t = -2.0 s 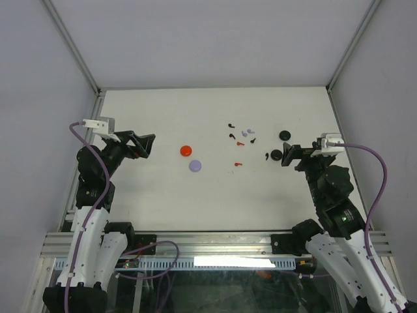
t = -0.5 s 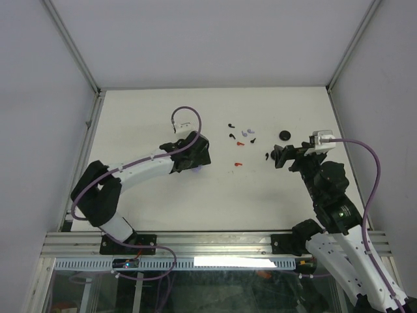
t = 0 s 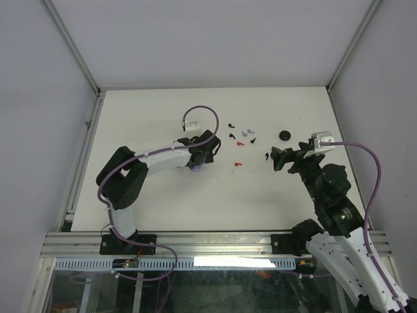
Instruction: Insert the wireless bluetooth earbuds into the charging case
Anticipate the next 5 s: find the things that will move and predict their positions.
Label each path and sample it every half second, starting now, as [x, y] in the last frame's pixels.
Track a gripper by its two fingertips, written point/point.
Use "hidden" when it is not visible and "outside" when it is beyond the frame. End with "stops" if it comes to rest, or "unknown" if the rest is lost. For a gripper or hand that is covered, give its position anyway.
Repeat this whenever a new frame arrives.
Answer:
purple charging case: [195, 166] [195, 166] hidden hidden hidden hidden hidden hidden [207, 144] [213, 146] [214, 147]
robot's left gripper: [183, 162]/[204, 158] [181, 168]/[200, 165] [178, 171]/[193, 169] [180, 168]/[194, 165] [181, 170]/[195, 168] [181, 170]/[192, 169] [182, 158]/[193, 159] [188, 147]/[199, 151] [203, 141]/[212, 149] [212, 141]/[220, 151] [213, 142]/[221, 152]
robot's right gripper: [272, 147]/[298, 142] [270, 149]/[295, 143] [270, 149]/[294, 143] [269, 150]/[294, 143] [269, 150]/[294, 143] [267, 150]/[292, 143] [252, 145]/[275, 137] [234, 143]/[254, 137] [222, 140]/[235, 135] [216, 145]/[222, 142] [215, 145]/[218, 144]

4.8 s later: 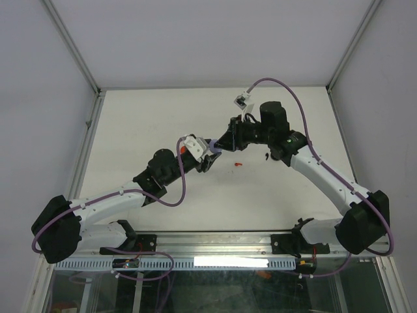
purple charging case: [214, 147] [214, 147] [215, 147] [219, 149] [218, 154] [217, 158] [215, 159] [212, 159] [210, 158] [209, 160] [208, 162]
robot's left gripper: [213, 142]/[221, 152] [211, 141]/[221, 154] [199, 142]/[216, 161] [196, 145]/[209, 163] [212, 151]/[215, 167] [216, 157]/[216, 165] [216, 159]/[216, 163] [212, 161]/[212, 165] [211, 158]/[211, 163] [210, 160]/[210, 164] [208, 163]/[209, 168]
robot's right gripper: [214, 145]/[218, 143] [216, 145]/[216, 145] [217, 145]/[218, 144] [221, 147]/[222, 146] [219, 154]/[220, 152] [218, 157]/[218, 155] [217, 158]/[218, 154] [215, 162]/[217, 149] [213, 160]/[215, 147] stops

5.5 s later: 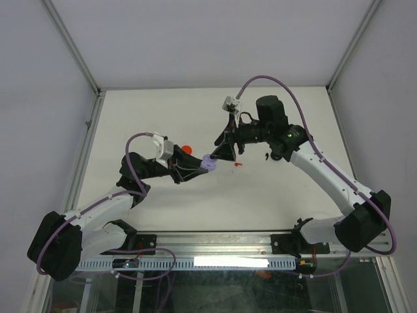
purple charging case: [208, 163] [204, 158] [198, 152] [194, 148] [195, 151] [196, 152] [197, 153] [197, 152] [197, 147] [196, 141] [197, 137]
purple earbud: hidden hidden hidden hidden [250, 131] [250, 131] [250, 132] [247, 134] [237, 129] [226, 124] [216, 123]
robot's left gripper: [208, 165]/[208, 169] [205, 159]/[206, 163] [196, 153]/[199, 157] [192, 151]/[195, 154] [194, 153]/[197, 158] [195, 154]/[197, 159] [195, 155]/[197, 159] [196, 154]/[198, 159] [196, 148]/[199, 153] [196, 142]/[198, 146] [197, 139]/[200, 143]
robot's right gripper: [210, 155]/[214, 144] [215, 144]/[224, 132] [234, 129]/[247, 126] [246, 133]/[254, 133] [246, 125]/[251, 125] [247, 130]/[252, 130] [248, 130]/[252, 130] [248, 132]/[251, 132] [235, 121]/[237, 122] [225, 114]/[226, 115] [211, 121]/[212, 122]

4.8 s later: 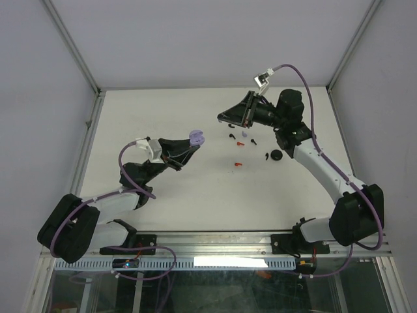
purple charging case: [196, 138] [199, 137] [202, 136] [203, 134] stops
purple earbud: [220, 121] [211, 127] [202, 133] stops
robot's left gripper: [196, 140]/[199, 144] [200, 137]/[202, 142] [202, 137]/[205, 141] stops
robot's right gripper: [218, 116]/[219, 117] [205, 127]/[205, 127] [199, 130]/[200, 130] [199, 131]/[199, 131] [199, 133]/[200, 133] [200, 129]/[200, 129] [200, 127]/[201, 128] [200, 128]/[200, 128] stops

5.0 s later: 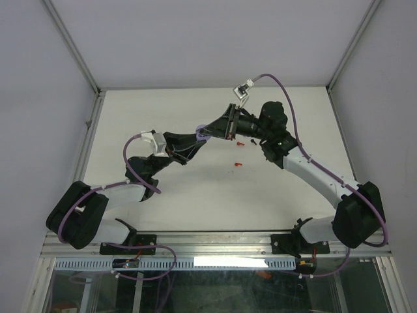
robot's right gripper: [200, 131]/[200, 131] [200, 130]/[201, 130] [202, 130]/[203, 130] [202, 130]/[202, 130] [202, 129]/[202, 129] [203, 129]/[203, 129] [205, 129]/[206, 129] [205, 129]/[205, 129] [204, 128]/[207, 128] [206, 128]/[210, 127] [204, 137]/[208, 136]

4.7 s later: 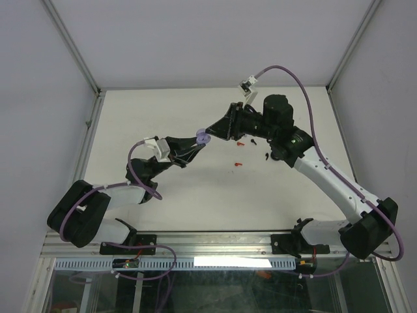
purple charging case: [203, 136] [204, 138] [206, 143] [208, 148] [208, 148] [207, 144] [206, 142] [206, 142] [206, 142] [206, 141] [198, 140]
robot's left gripper: [202, 139]/[205, 143] [204, 140]/[206, 145] [206, 145]/[208, 150] [210, 150]/[211, 154] [210, 150]/[211, 154] [206, 145]/[208, 149] [206, 144]/[208, 149] [206, 144]/[208, 149] [206, 144]/[208, 148] [207, 144]/[208, 148] [196, 140]/[198, 144]
robot's right gripper: [206, 130]/[210, 129] [204, 138]/[207, 137] [205, 142]/[207, 141] [203, 149]/[205, 146] [203, 150]/[205, 145] [207, 148]/[213, 138] [205, 150]/[211, 140] [205, 153]/[210, 144] [203, 155]/[207, 146] [200, 154]/[205, 146] [207, 148]/[215, 140]

